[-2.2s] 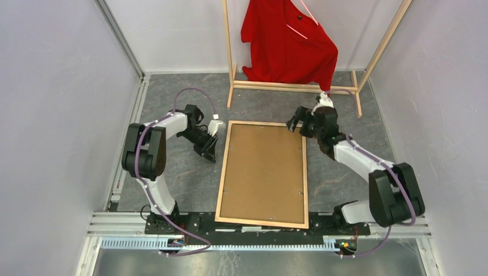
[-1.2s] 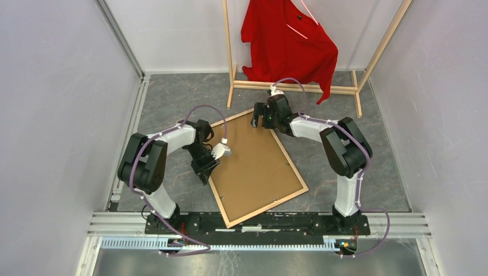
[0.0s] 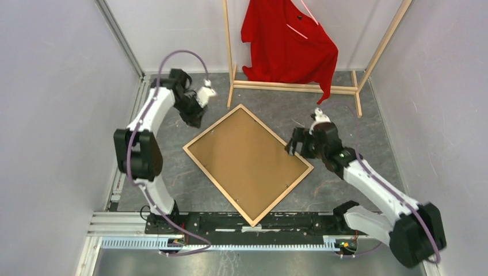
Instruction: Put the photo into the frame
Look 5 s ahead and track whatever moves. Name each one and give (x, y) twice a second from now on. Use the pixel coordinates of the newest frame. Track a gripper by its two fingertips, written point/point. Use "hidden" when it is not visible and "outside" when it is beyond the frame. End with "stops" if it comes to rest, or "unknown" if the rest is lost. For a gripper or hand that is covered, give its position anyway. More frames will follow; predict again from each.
picture frame with photo: (247, 161) (249, 161) (257, 162) (263, 165) stops
robot's left gripper: (197, 124)/(199, 127) (187, 138)/(189, 139) (197, 161)/(198, 164) (195, 166)/(197, 169) (208, 155)/(209, 156) stops
robot's right gripper: (286, 147)/(305, 149) (286, 180)/(302, 185) (297, 161)/(315, 166) (305, 141)/(322, 145) (256, 147)/(268, 147) (219, 150)/(230, 147) (214, 157)/(225, 154) (210, 156)/(220, 153) (208, 155)/(218, 153) stops

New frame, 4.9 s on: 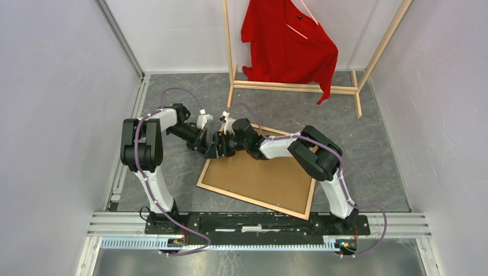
picture frame with photo: (263, 165) (263, 165) (263, 165) (263, 164) (260, 161) (251, 154) (251, 152) (251, 149) (252, 147) stops
robot's left gripper: (210, 156)/(210, 156) (209, 156)/(211, 156) (205, 145)/(211, 149) (202, 143)/(207, 150) (197, 151)/(200, 171) (194, 156)/(192, 178) (198, 150)/(196, 159) (200, 145)/(198, 156) (206, 142)/(204, 146) (208, 137)/(206, 142) (206, 137)/(205, 141)
robot's right gripper: (205, 157)/(215, 155) (212, 152)/(223, 148) (248, 195)/(256, 181) (254, 203)/(258, 193) (256, 198)/(257, 196) (233, 175)/(234, 173) (236, 173)/(237, 171) (238, 166)/(239, 165) (239, 164)/(240, 162) (245, 162)/(257, 139) (254, 173)/(261, 148)

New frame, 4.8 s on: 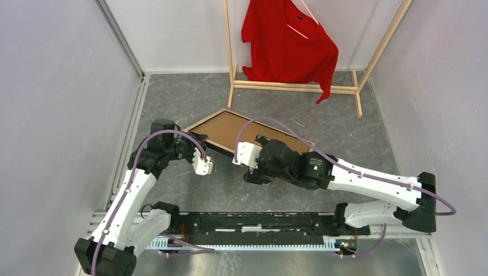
picture frame with photo: (253, 145) (252, 145) (247, 141) (246, 135) (258, 118) (259, 133) (279, 140) (273, 144) (271, 151) (269, 157) (269, 157)
robot's left gripper: (207, 137)/(206, 141) (206, 137)/(205, 142) (204, 122)/(204, 145) (187, 88)/(201, 113) (180, 75)/(201, 97) (179, 85)/(200, 103) (178, 88)/(199, 104) (183, 92)/(202, 106) (184, 104)/(202, 116) (184, 112)/(200, 123) (184, 129)/(201, 136)
robot's right gripper: (255, 171)/(263, 147) (254, 165)/(256, 156) (252, 156)/(253, 150) (249, 138)/(252, 133) (272, 119)/(276, 116) (272, 121)/(276, 121) (294, 130)/(298, 132) (297, 150)/(300, 152) (298, 151)/(301, 154) (297, 163)/(313, 168) (318, 140)/(340, 143)

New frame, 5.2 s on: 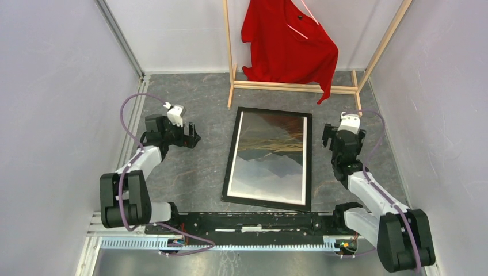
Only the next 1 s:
robot's right gripper: (330, 134)/(353, 138) (338, 148)/(359, 153) (339, 129)/(362, 134)

